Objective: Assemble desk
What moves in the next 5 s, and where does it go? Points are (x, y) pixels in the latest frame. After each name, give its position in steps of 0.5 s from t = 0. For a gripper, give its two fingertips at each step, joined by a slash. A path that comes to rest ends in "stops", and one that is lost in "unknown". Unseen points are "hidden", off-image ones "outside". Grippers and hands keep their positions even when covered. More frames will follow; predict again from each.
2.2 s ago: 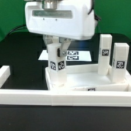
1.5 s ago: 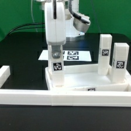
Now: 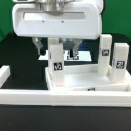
gripper: (45, 55)/(70, 57) (43, 57)/(70, 57) (50, 57)/(62, 57) (52, 57)/(63, 58) (55, 56)/(61, 59) (58, 56)/(59, 60) (57, 55)/(63, 61) (52, 55)/(68, 61) (49, 56)/(73, 59) (45, 58)/(71, 58) (52, 58)/(64, 58)

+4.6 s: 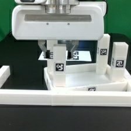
white desk leg: (60, 65) (60, 66) (61, 66) (61, 67) (61, 66) (60, 66) (61, 66) (61, 66) (61, 66) (62, 66) (65, 66)
white desk top: (86, 79) (86, 79) (85, 79) (85, 79) (85, 79) (85, 79) (85, 79) (85, 79) (85, 79) (83, 78) (81, 77)
white desk leg: (119, 62) (119, 62) (118, 62) (118, 61) (118, 61) (118, 61) (118, 61) (118, 61) (118, 61) (117, 60) (115, 57)
white desk leg: (103, 54) (102, 54) (102, 54) (101, 53) (101, 53) (101, 53) (101, 53) (101, 53) (101, 53) (98, 53) (93, 51)
white desk leg: (53, 57) (52, 57) (52, 57) (52, 57) (52, 57) (52, 57) (52, 57) (52, 57) (52, 57) (51, 57) (49, 58)
gripper: (49, 58)/(68, 58) (53, 58)/(65, 58) (54, 57)/(62, 60) (58, 57)/(59, 61) (56, 56)/(62, 62) (55, 56)/(74, 62) (52, 57)/(77, 61) (48, 59)/(75, 59) (55, 59)/(67, 59) (56, 58)/(68, 60) (60, 58)/(67, 61)

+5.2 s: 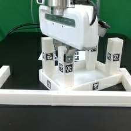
white desk leg: (66, 67) (66, 67) (66, 67) (66, 67) (66, 67) (65, 66) (63, 66) (66, 66) (68, 66) stops
gripper: (61, 58)/(67, 61) (57, 57)/(75, 63) (53, 58)/(78, 61) (50, 59)/(77, 59) (53, 59)/(78, 57) (59, 58)/(70, 58) (57, 58)/(69, 58) (61, 57)/(71, 59) (65, 56)/(71, 60) (61, 55)/(81, 61) (57, 56)/(84, 58)

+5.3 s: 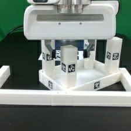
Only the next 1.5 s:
white desk leg: (69, 67) (68, 67) (65, 66) (61, 65)
white desk top: (80, 77) (80, 77) (81, 77) (86, 79)
white desk leg: (113, 55) (113, 56) (115, 58) (120, 63)
white desk leg: (90, 50) (90, 50) (94, 51) (105, 54)
white desk leg: (48, 58) (48, 58) (49, 57) (55, 56)
gripper: (56, 57)/(83, 57) (53, 58)/(79, 57) (59, 58)/(71, 57) (54, 56)/(66, 57)

